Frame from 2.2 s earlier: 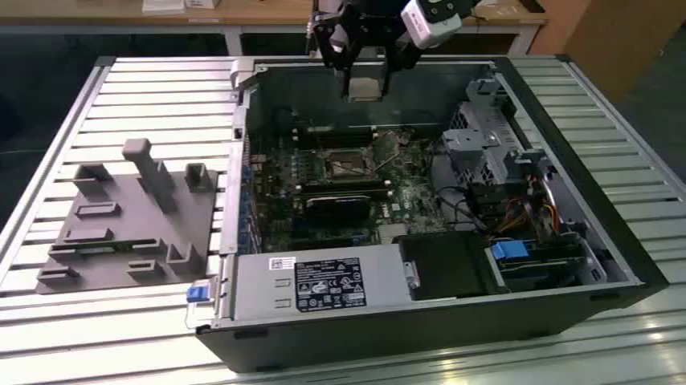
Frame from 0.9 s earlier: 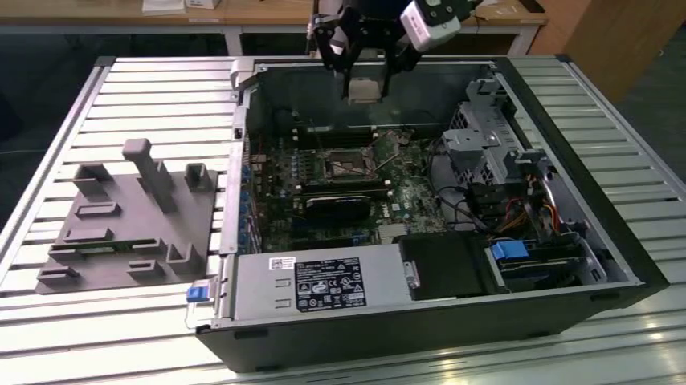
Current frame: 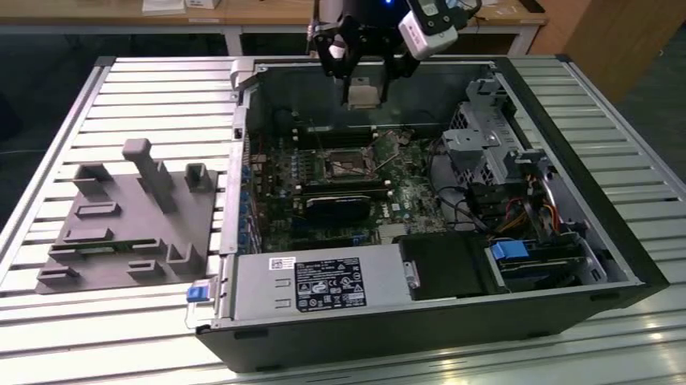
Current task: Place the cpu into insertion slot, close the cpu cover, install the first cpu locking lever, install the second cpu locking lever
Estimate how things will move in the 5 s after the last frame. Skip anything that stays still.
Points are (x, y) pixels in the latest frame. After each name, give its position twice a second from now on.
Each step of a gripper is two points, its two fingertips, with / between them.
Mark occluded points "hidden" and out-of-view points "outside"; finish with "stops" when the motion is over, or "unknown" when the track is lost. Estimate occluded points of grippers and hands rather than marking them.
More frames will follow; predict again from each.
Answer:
silver CPU chip: (363, 97) (363, 100) (362, 102) (361, 105) (361, 108) (359, 111) (359, 115) (358, 118) (357, 121) (357, 123) (356, 126)
gripper: (380, 99)/(348, 98) (379, 102)/(348, 101) (379, 104)/(347, 104) (377, 106)/(347, 106) (376, 108)/(346, 108) (375, 112)/(345, 112) (374, 116)/(344, 116) (373, 120)/(344, 120) (373, 122)/(344, 122) stops

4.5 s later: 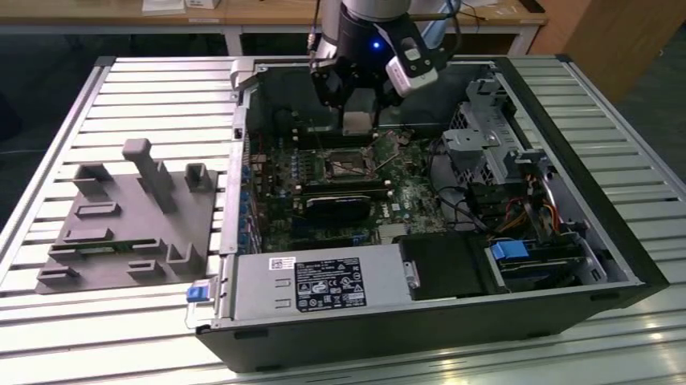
gripper: (372, 124)/(343, 124) (372, 127)/(343, 127) (371, 129)/(342, 129) (371, 131)/(342, 130) (372, 133)/(343, 130) (372, 134)/(344, 130) (373, 136)/(345, 130) (373, 137)/(346, 129) stops

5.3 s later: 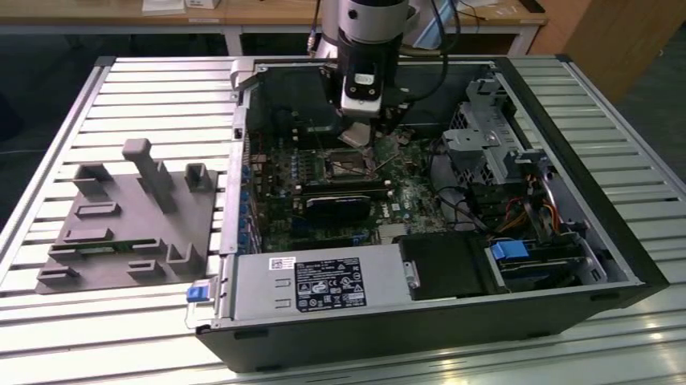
gripper: (374, 143)/(351, 130) (373, 145)/(352, 130) (373, 146)/(354, 130) (373, 148)/(355, 131) (372, 149)/(357, 131) (371, 151)/(358, 132) (371, 153)/(360, 133) (370, 155)/(361, 135) (369, 157)/(362, 137) (366, 159)/(361, 139) (363, 159)/(358, 139)

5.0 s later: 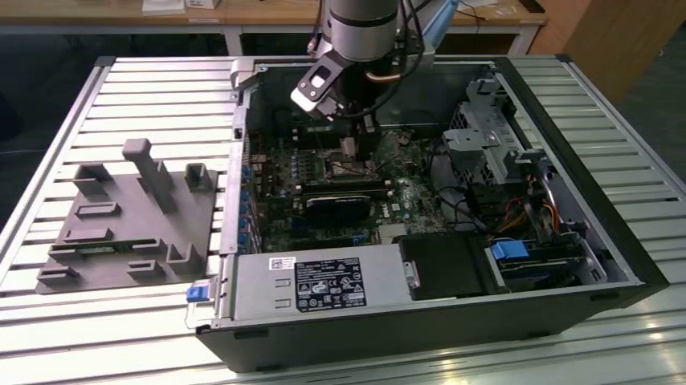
silver CPU chip: (358, 147) (356, 148) (355, 149) (353, 151) (352, 152) (352, 153) (352, 155) (351, 156) stops
gripper: (363, 159)/(358, 139) (360, 160)/(356, 140) (359, 161)/(355, 141) (357, 163)/(353, 143) (356, 164)/(352, 144) (355, 165)/(351, 146) (355, 166)/(351, 147) stops

